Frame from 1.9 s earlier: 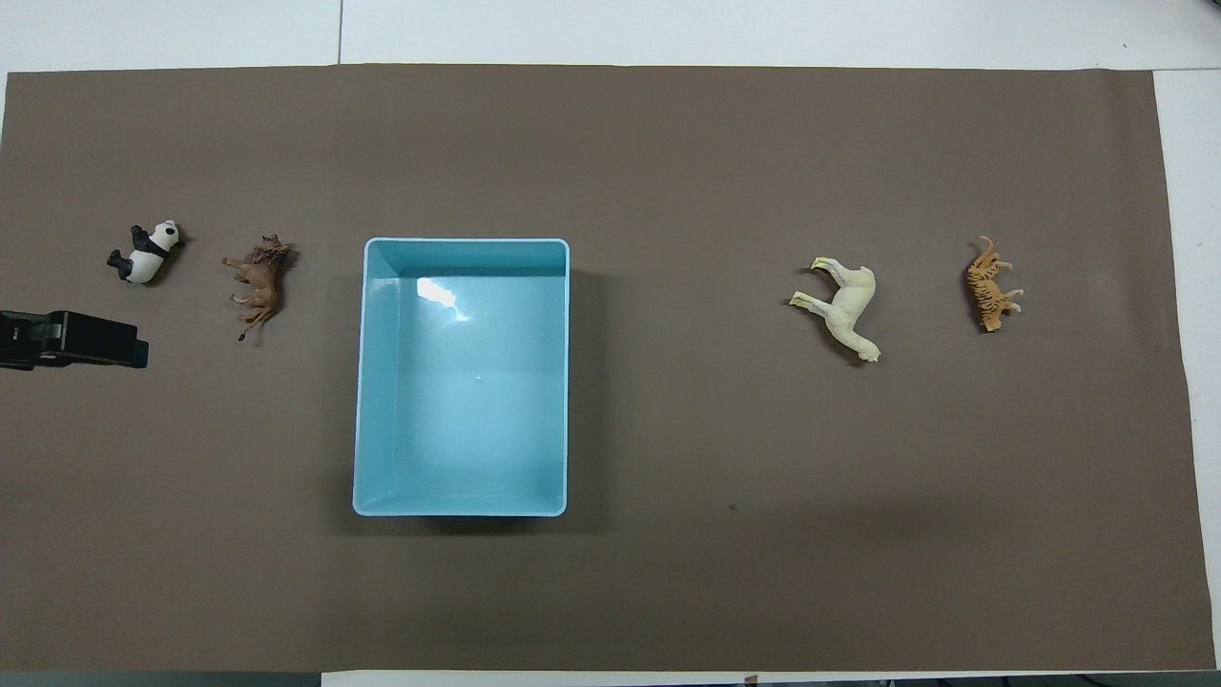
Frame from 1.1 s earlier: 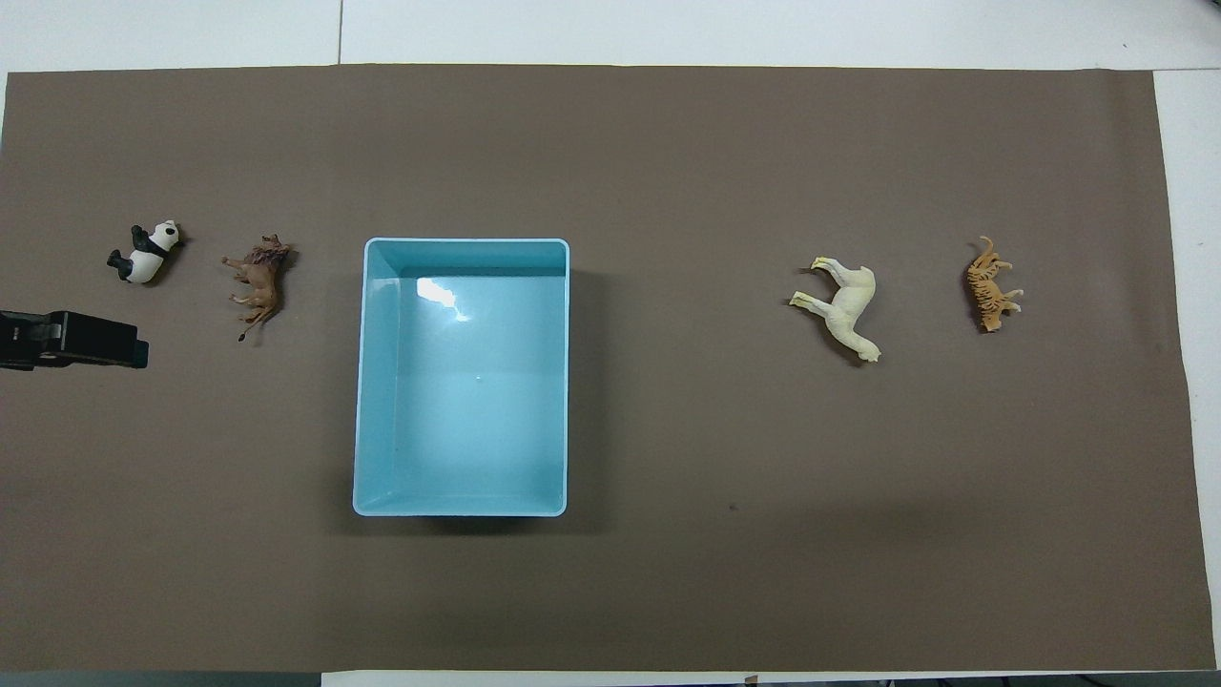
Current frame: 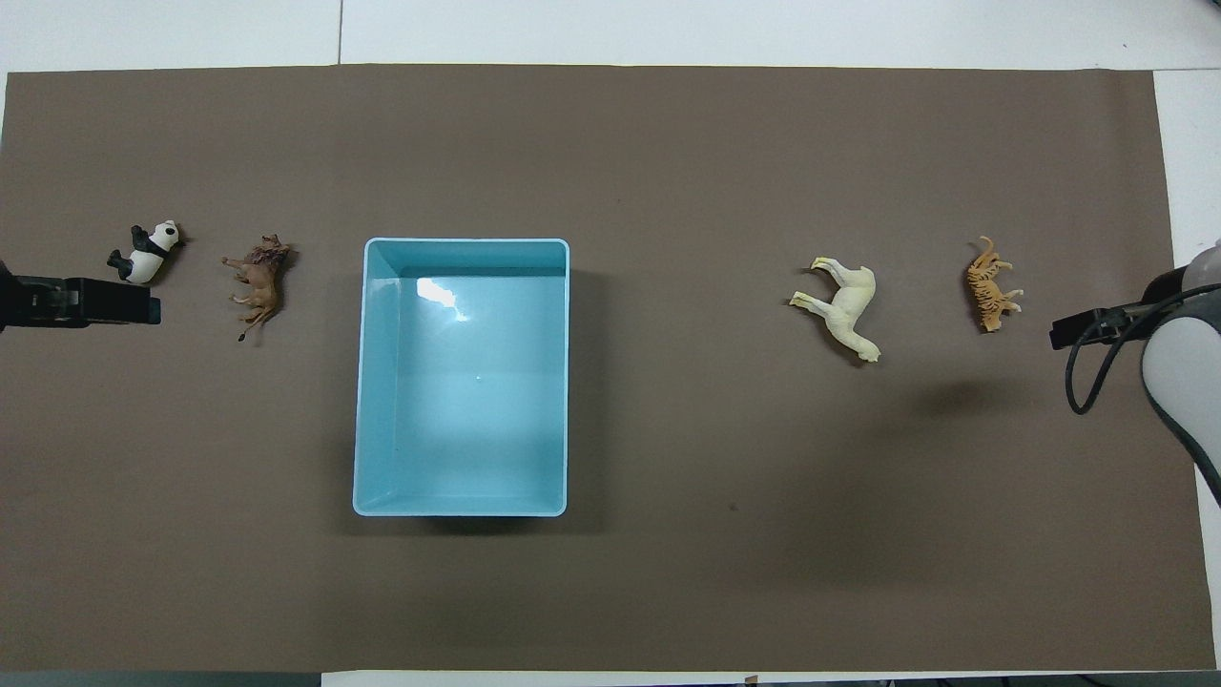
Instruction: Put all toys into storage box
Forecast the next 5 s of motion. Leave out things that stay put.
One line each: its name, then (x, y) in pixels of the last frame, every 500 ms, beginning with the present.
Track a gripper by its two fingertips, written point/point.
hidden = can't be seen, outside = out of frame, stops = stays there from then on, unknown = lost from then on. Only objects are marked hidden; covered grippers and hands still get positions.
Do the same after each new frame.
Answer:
brown lion toy: (259, 281) (259, 281) (259, 281) (259, 281) (261, 282) (259, 280) (256, 277) (256, 277) (256, 279) (254, 254) (287, 246)
orange tiger toy: (990, 286) (990, 286) (990, 286) (990, 286) (1000, 281) (1042, 275) (987, 280) (637, 364) hidden hidden (481, 376)
robot's left gripper: (151, 314)/(48, 317) (232, 239)/(150, 243) (267, 220)/(201, 229) (290, 241)/(226, 248) (297, 253)/(233, 260) (285, 249)/(220, 256) (280, 245)/(215, 257) (272, 248)/(209, 264) (283, 257)/(221, 273) (268, 236)/(225, 246) (302, 227)/(250, 239)
robot's right gripper: (1140, 329)/(1059, 338) (1093, 284)/(1023, 305) (1041, 270)/(978, 290) (1018, 273)/(969, 289) (999, 276)/(978, 282) (1037, 266)/(1014, 272) (994, 275)/(963, 275) (666, 334)/(635, 324) (498, 388)/(472, 378) (530, 400)/(472, 370) (750, 295)/(672, 261)

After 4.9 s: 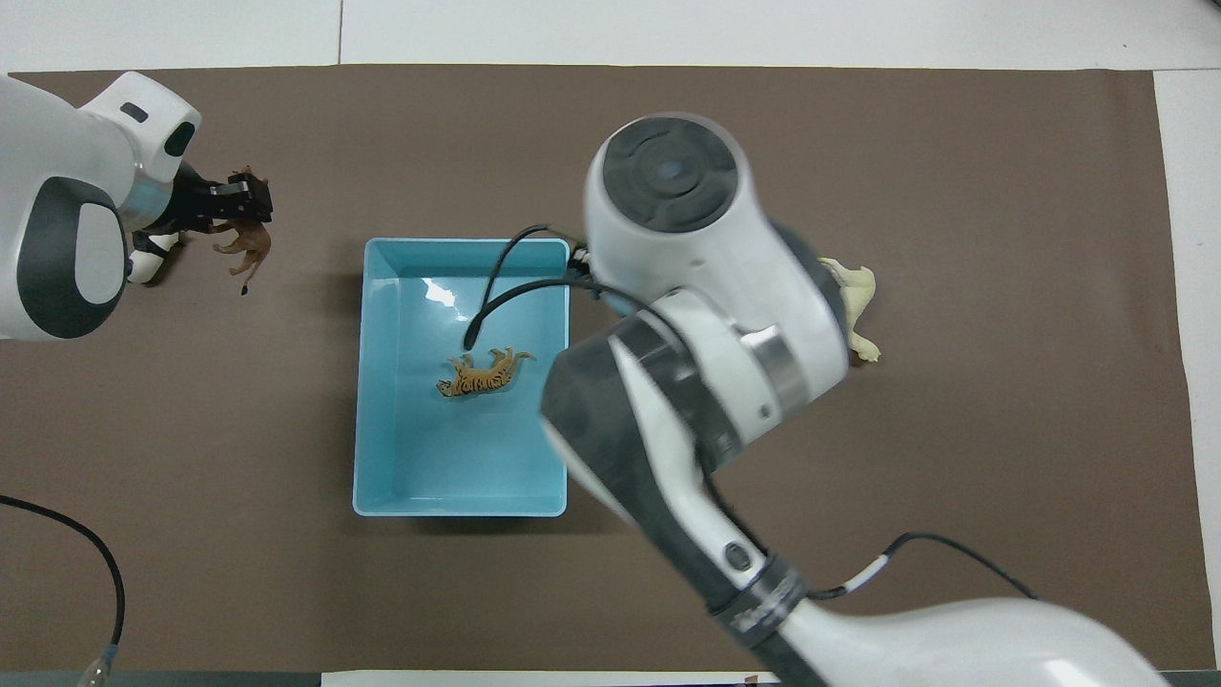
panda toy: (145, 252) (145, 252) (145, 252) (145, 252) (145, 252) (145, 252) (148, 247) (146, 238) (132, 209) (313, 246) (415, 329)
brown lion toy: (244, 225) (442, 319) (473, 321) (492, 322) (492, 322) (492, 322) (492, 322) hidden (492, 319) stops
cream llama toy: (841, 307) hidden hidden (841, 307) (842, 307) (843, 299) (684, 300) hidden hidden (452, 365) (456, 375)
orange tiger toy: (481, 376) (482, 379) (491, 395) (496, 405) (496, 405) (496, 405) (496, 405) hidden hidden (492, 424) (495, 428)
robot's left gripper: (268, 213)/(218, 224) (452, 298)/(384, 315) (290, 256)/(205, 263) (133, 272)/(59, 248) (154, 269)/(92, 241) (167, 257)/(105, 229) (168, 252)/(133, 236) (167, 245)/(137, 233) (143, 209)/(108, 204) (312, 212)/(272, 222) (463, 302)/(410, 318)
robot's right gripper: (690, 324)/(613, 287) (856, 286)/(786, 254) (900, 306)/(834, 279) (888, 303)/(825, 280) (877, 310)/(822, 289) (866, 300)/(837, 290) (730, 279)/(696, 265) (503, 340)/(472, 324) (512, 378)/(451, 341) (717, 266)/(642, 214) (976, 208)/(884, 183)

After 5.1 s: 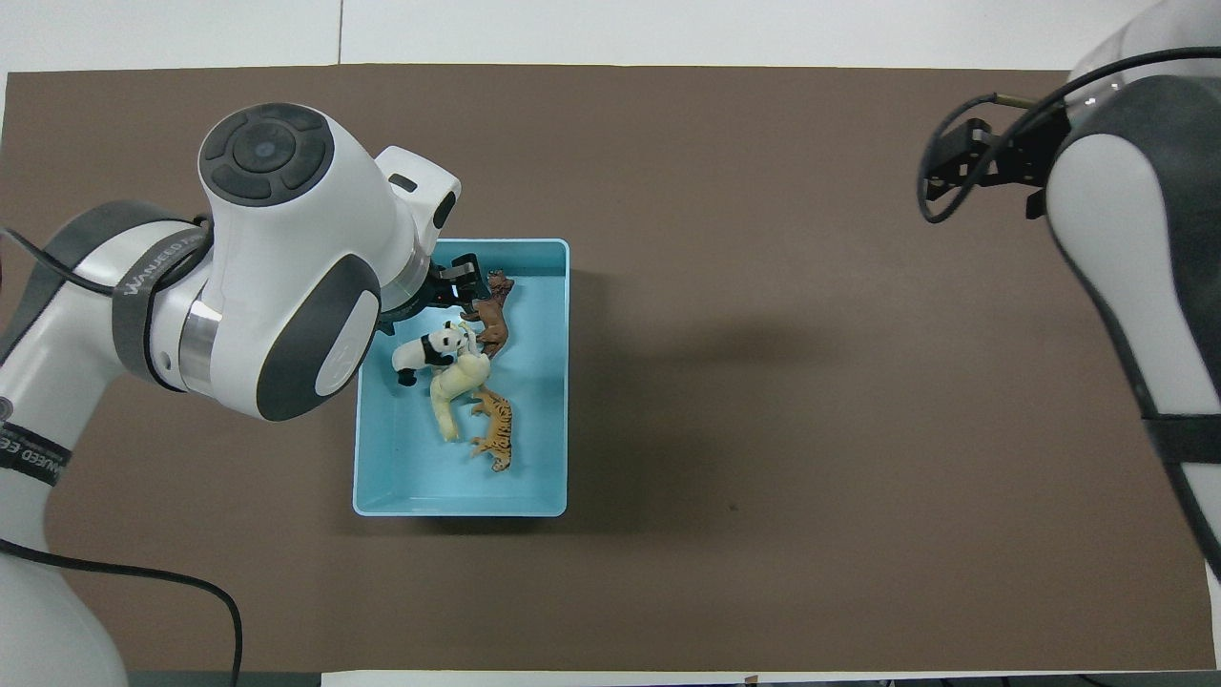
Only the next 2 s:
robot's left gripper: (465, 303)/(398, 323) (342, 242)/(256, 261) (203, 218)/(109, 235) (145, 305)/(39, 319) (93, 337)/outside
robot's right gripper: (1029, 206)/(937, 190) (1179, 216)/(1091, 222) outside/(1201, 293) outside/(1205, 344) outside

